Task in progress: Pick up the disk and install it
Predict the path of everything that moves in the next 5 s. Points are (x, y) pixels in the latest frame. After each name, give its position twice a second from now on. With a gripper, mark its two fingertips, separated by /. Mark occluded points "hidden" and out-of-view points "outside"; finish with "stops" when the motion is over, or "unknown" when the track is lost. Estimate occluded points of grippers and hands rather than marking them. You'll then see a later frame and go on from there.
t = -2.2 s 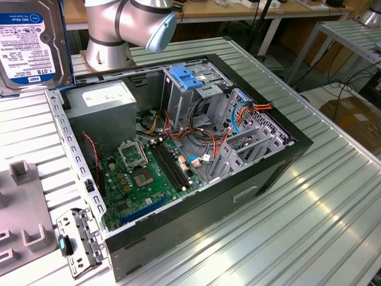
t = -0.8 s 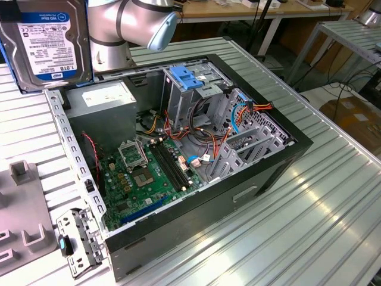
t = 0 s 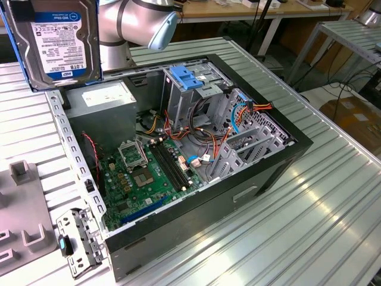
hard disk in blue caddy: (57, 38) (66, 37) (73, 36) (83, 36) (91, 35) (100, 35) (104, 35) (110, 35) (115, 35) (120, 36) (122, 36)
gripper: (22, 10)/(26, 21) (33, 9)/(37, 20) (43, 9)/(47, 19) (56, 8)/(60, 19) (63, 8)/(68, 18) (74, 8)/(80, 18) (78, 9)/(83, 19) (82, 10)/(88, 20) (90, 10)/(96, 20) (95, 11)/(102, 21) (97, 11)/(103, 21)

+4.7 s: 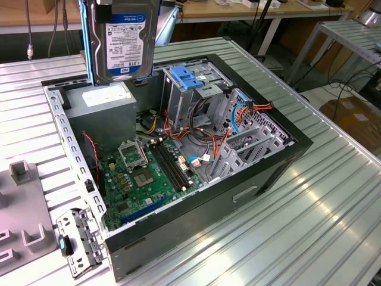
hard disk in blue caddy: (121, 36) (122, 36) (122, 36) (123, 37) (123, 38) (124, 39) (125, 41) (127, 43) (129, 45) (131, 47) (133, 50)
gripper: (96, 11)/(103, 21) (97, 11)/(103, 21) (97, 11)/(103, 21) (98, 12)/(104, 22) (99, 14)/(105, 24) (99, 15)/(106, 25) (100, 16)/(107, 26) (101, 17)/(108, 27) (104, 20)/(111, 31) (106, 23)/(113, 34) (108, 25)/(115, 36)

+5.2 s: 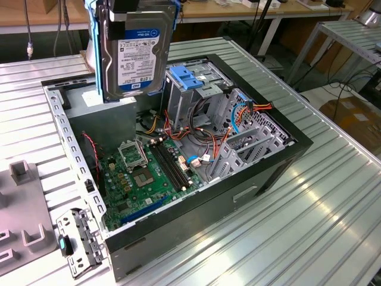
hard disk in blue caddy: (133, 51) (135, 53) (138, 56) (140, 58) (144, 58) (148, 58) (152, 57) (156, 57) (160, 56) (165, 56) (169, 56)
gripper: (108, 26)/(116, 37) (111, 29)/(118, 41) (112, 31)/(120, 43) (115, 34)/(123, 45) (123, 34)/(131, 46) (124, 34)/(133, 46) (124, 34)/(133, 46) (127, 34)/(136, 45) (135, 33)/(144, 44) (142, 32)/(151, 44) (148, 32)/(157, 43)

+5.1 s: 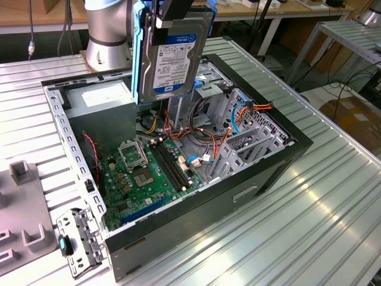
hard disk in blue caddy: (170, 55) (173, 55) (175, 55) (175, 55) (175, 55) (177, 57) (180, 60) (185, 65) (189, 70) (195, 71) (205, 69)
gripper: (149, 32)/(158, 43) (154, 32)/(162, 42) (155, 32)/(164, 42) (156, 32)/(164, 42) (156, 32)/(164, 42) (157, 34)/(166, 45) (161, 38)/(170, 49) (166, 43)/(175, 54) (171, 48)/(181, 60) (176, 49)/(187, 61) (186, 48)/(197, 60)

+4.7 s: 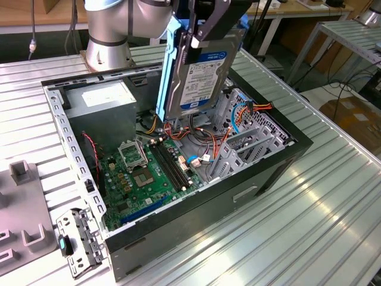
hard disk in blue caddy: (198, 71) (208, 68) (216, 67) (221, 70) (227, 75) (234, 82) (239, 85) (244, 86) (252, 85) (255, 85) (257, 85)
gripper: (180, 49)/(190, 61) (192, 47)/(203, 59) (202, 46)/(213, 57) (207, 47)/(217, 58) (213, 55)/(225, 67) (222, 64)/(233, 76) (227, 67)/(239, 79) (232, 69)/(244, 80) (242, 69)/(254, 80) (248, 68)/(260, 79) (251, 68)/(262, 79)

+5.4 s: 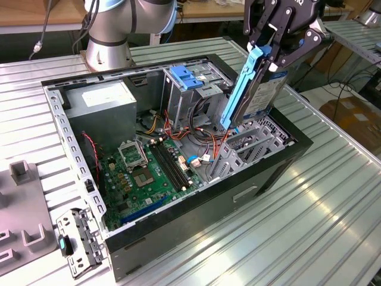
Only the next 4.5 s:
hard disk in blue caddy: (258, 85) (261, 90) (263, 96) (266, 101) (265, 105) (263, 107) (263, 108) (261, 109) (260, 110) (259, 113)
gripper: (251, 68)/(262, 79) (252, 73)/(264, 84) (255, 78)/(266, 89) (260, 85)/(271, 96) (260, 90)/(271, 101) (259, 93)/(270, 104) (259, 94)/(270, 105) (258, 94)/(268, 105) (256, 96)/(267, 107) (255, 99)/(266, 109)

